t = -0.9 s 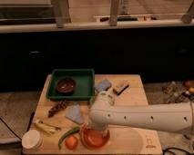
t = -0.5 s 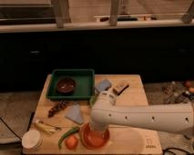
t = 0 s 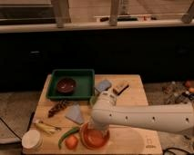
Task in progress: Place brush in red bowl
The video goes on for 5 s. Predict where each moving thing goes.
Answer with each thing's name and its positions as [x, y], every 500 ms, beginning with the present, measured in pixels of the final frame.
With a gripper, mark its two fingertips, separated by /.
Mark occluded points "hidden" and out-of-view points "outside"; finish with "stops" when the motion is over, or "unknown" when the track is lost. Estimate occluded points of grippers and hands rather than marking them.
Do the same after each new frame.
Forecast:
robot's right gripper: [104, 135]/[89, 129] [104, 134]/[91, 129] [101, 134]/[94, 131] stops

